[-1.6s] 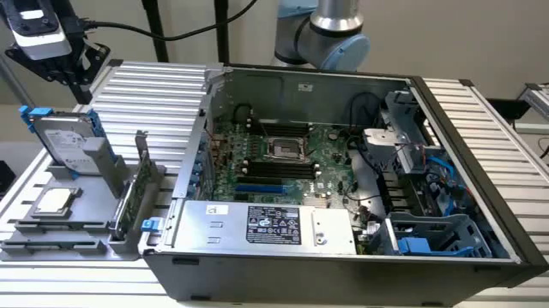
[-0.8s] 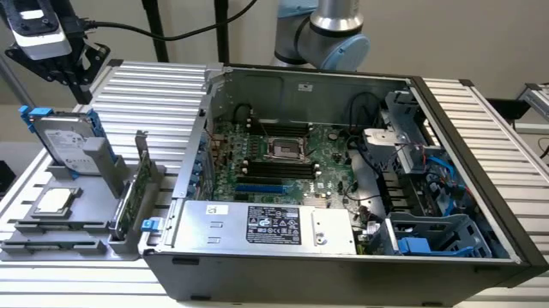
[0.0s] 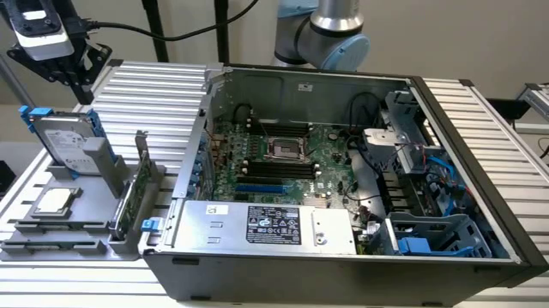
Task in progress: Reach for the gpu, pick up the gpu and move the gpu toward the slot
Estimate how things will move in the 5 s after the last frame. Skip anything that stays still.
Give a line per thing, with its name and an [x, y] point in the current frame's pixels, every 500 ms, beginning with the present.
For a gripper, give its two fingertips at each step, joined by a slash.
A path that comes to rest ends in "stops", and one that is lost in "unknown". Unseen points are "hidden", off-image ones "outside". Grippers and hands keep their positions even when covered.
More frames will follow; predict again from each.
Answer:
black two-finger gripper: [83, 104]/[89, 104] [87, 112]/[93, 111] [90, 120]/[96, 119] [94, 128]/[100, 127] [97, 136]/[103, 135] [99, 144]/[105, 143] [102, 152]/[108, 151] [103, 155]/[109, 154] stops

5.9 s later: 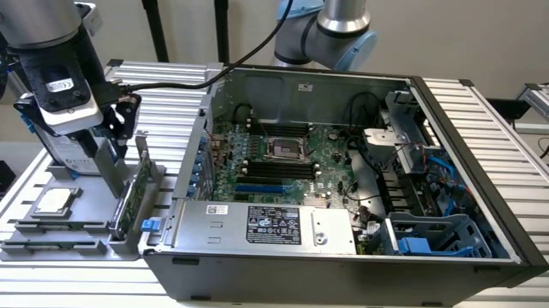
black two-finger gripper: [93, 157]/[122, 157] [96, 162]/[124, 162] [99, 167]/[127, 167] [102, 172]/[129, 172] [105, 176]/[132, 176] [108, 180]/[134, 180] [111, 184]/[138, 184] [113, 187]/[139, 187] [115, 189]/[141, 189] stops

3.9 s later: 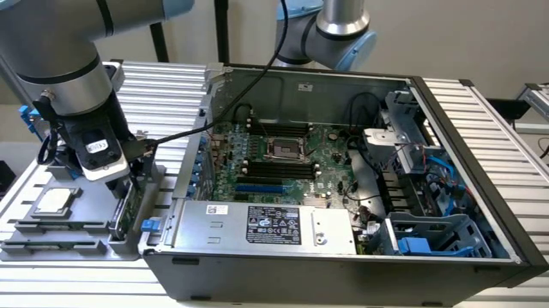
black two-finger gripper: [115, 189]/[141, 189] [116, 191]/[142, 191] [117, 193]/[142, 193] [118, 194]/[143, 194] [120, 196]/[143, 196] stops

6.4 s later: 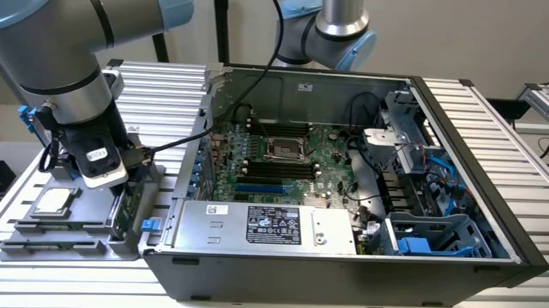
green graphics card: [129, 192] [125, 186] [122, 180] [117, 173] [113, 165] [110, 157] [113, 148] [121, 140] [134, 132] [148, 125] [164, 120]
black two-finger gripper: [121, 191]/[134, 192] [117, 183]/[130, 184] [112, 176]/[127, 177] [107, 167]/[122, 168] [102, 158]/[117, 159] [99, 149]/[114, 151] [101, 137]/[117, 139] [109, 127]/[125, 128] [124, 118]/[140, 120] [138, 110]/[155, 111] [154, 104]/[172, 104]

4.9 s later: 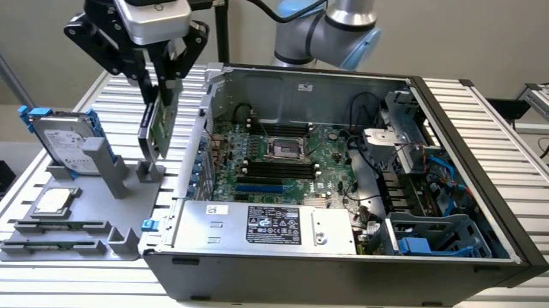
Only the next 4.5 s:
green graphics card: [160, 119] [178, 120] [195, 121] [212, 121] [230, 120] [247, 118] [265, 117] [280, 118] [291, 120] [297, 121]
black two-finger gripper: [150, 104]/[167, 104] [169, 104]/[186, 105] [187, 105]/[205, 106] [206, 105]/[223, 107] [223, 106]/[240, 108] [241, 107]/[256, 108] [258, 108]/[273, 109] [274, 110]/[288, 111] [285, 111]/[300, 113] [290, 112]/[304, 114]

